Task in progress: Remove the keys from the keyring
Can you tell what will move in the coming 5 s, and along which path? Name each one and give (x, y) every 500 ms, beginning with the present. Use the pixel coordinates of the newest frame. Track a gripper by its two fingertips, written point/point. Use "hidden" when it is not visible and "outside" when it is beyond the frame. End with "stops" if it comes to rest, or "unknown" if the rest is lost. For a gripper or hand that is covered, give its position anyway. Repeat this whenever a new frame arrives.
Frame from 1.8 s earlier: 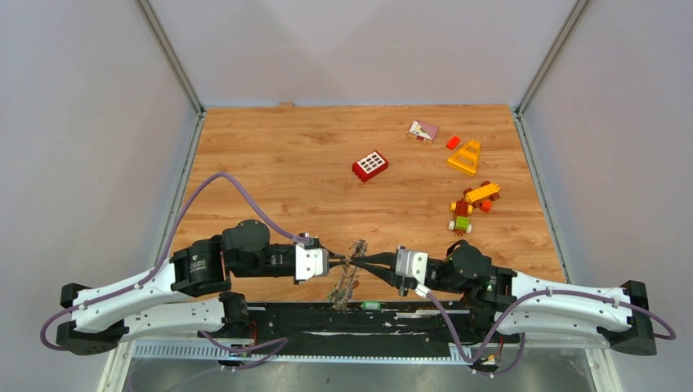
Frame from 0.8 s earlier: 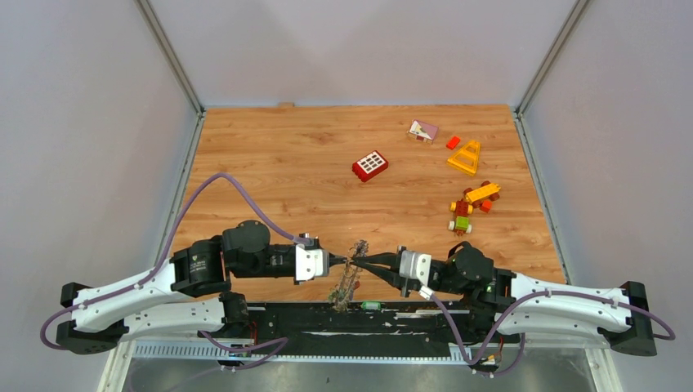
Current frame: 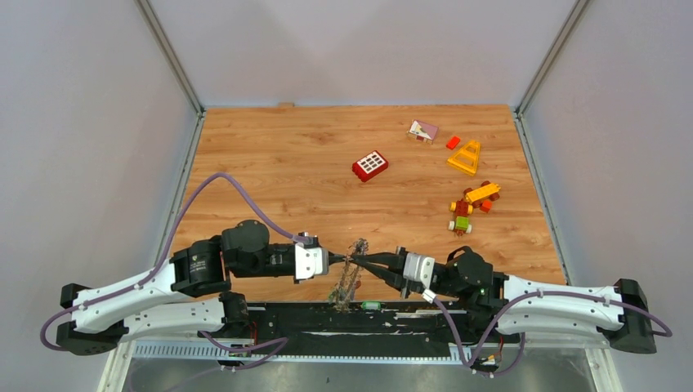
robot's left gripper: (345, 260)/(345, 260) (346, 259)/(346, 259) (345, 254)/(345, 268) (334, 244)/(336, 257) (340, 248)/(342, 260) (344, 251)/(345, 262) (346, 253)/(347, 261) (348, 255)/(348, 260) (349, 259)/(349, 259) (343, 262)/(343, 262) (334, 256)/(334, 256)

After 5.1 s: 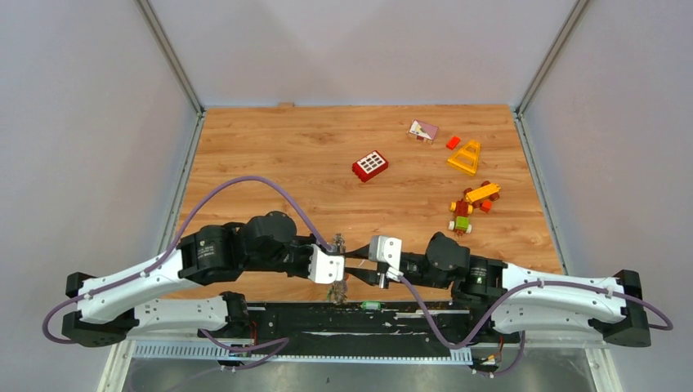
robot's left gripper: (331, 256)/(331, 256) (326, 256)/(326, 256) (326, 257)/(326, 257) (326, 257)/(326, 257) (325, 258)/(325, 258) (324, 257)/(324, 257) (324, 256)/(324, 256) (321, 245)/(321, 257) (331, 248)/(332, 264) (337, 250)/(339, 263) (339, 255)/(340, 262)
robot's right gripper: (338, 267)/(340, 256) (332, 263)/(335, 252) (330, 259)/(332, 251) (328, 257)/(329, 253) (327, 258)/(329, 253) (328, 258)/(329, 252) (328, 257)/(328, 256) (337, 260)/(338, 259) stops

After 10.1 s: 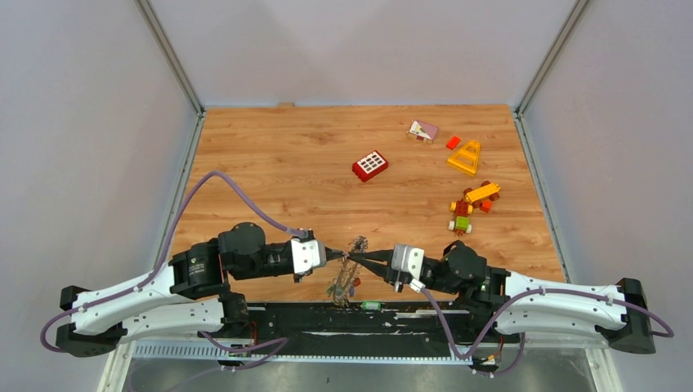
large metal keyring with keys: (349, 272) (350, 272) (352, 272) (352, 272) (352, 271) (352, 271) (354, 272) (358, 274) (361, 277) (362, 280) (364, 284)
robot's left gripper: (344, 255)/(344, 255) (343, 254)/(343, 254) (343, 255)/(343, 255) (346, 256)/(346, 256) (348, 256)/(348, 256) (348, 257)/(348, 257) (343, 252)/(343, 252) (330, 244)/(330, 244) (341, 247)/(343, 268) (353, 254)/(353, 271) (355, 263)/(355, 275)
robot's right gripper: (348, 256)/(348, 254) (349, 257)/(350, 255) (351, 258)/(351, 256) (352, 257)/(352, 256) (350, 255)/(351, 254) (351, 252)/(351, 250) (355, 251)/(355, 249) (365, 243)/(366, 242) (364, 257)/(365, 256) (360, 270)/(360, 268) (359, 271)/(360, 269)

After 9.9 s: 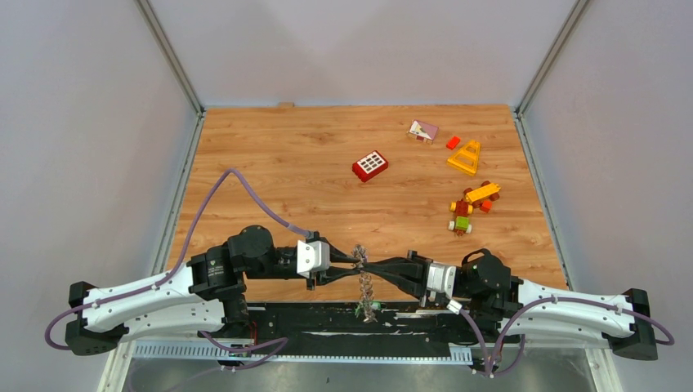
large metal keyring with keys: (365, 284) (365, 284) (364, 281) (360, 278) (346, 273) (333, 270) (337, 271) (341, 267) (341, 260) (338, 258) (339, 250)
robot's left gripper: (360, 263)/(360, 271) (360, 264)/(360, 269) (360, 267)/(360, 267) (355, 260)/(355, 260) (337, 252)/(337, 252) (333, 252)/(333, 252) (332, 248)/(332, 248) (333, 241)/(333, 241) (335, 235)/(335, 235) stops
robot's right gripper: (362, 267)/(362, 265) (362, 266)/(363, 265) (363, 267)/(364, 265) (366, 266)/(366, 264) (365, 265)/(365, 263) (352, 266)/(354, 256) (347, 264)/(349, 255) (344, 261)/(346, 252) (345, 255)/(349, 245) (334, 260)/(337, 253) (337, 249)/(339, 244)

